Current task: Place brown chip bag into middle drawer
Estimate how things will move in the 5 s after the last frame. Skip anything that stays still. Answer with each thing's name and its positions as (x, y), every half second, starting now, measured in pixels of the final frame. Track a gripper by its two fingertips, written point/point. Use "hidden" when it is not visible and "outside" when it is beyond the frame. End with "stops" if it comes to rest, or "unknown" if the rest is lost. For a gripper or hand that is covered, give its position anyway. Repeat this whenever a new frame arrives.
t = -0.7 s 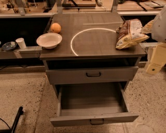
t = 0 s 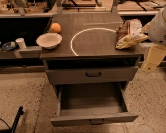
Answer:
brown chip bag: (131, 34) (131, 34) (131, 34) (131, 34) (130, 34) (130, 34) (127, 34) (123, 35) (118, 35) (105, 35) (93, 45)
robot gripper: (142, 30)/(146, 71) (137, 28)/(140, 67) (132, 26)/(135, 62) (128, 26)/(131, 57) (129, 29)/(131, 51) (129, 32)/(131, 44) (129, 32)/(131, 40) (129, 32)/(131, 39) (127, 31)/(129, 38) (118, 32)/(121, 39) (109, 41)/(113, 47)

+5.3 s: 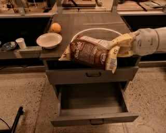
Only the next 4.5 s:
brown chip bag: (91, 53) (90, 67) (95, 80) (98, 82) (94, 84) (94, 100) (92, 107) (92, 107) stops
robot gripper: (107, 48)/(110, 53) (101, 61)/(105, 64) (102, 72)/(105, 75) (105, 76)/(109, 78) (102, 80)/(106, 82) (100, 94)/(103, 96) (99, 104)/(102, 106) (101, 103)/(103, 106) (102, 103)/(104, 106) (103, 102)/(105, 106)

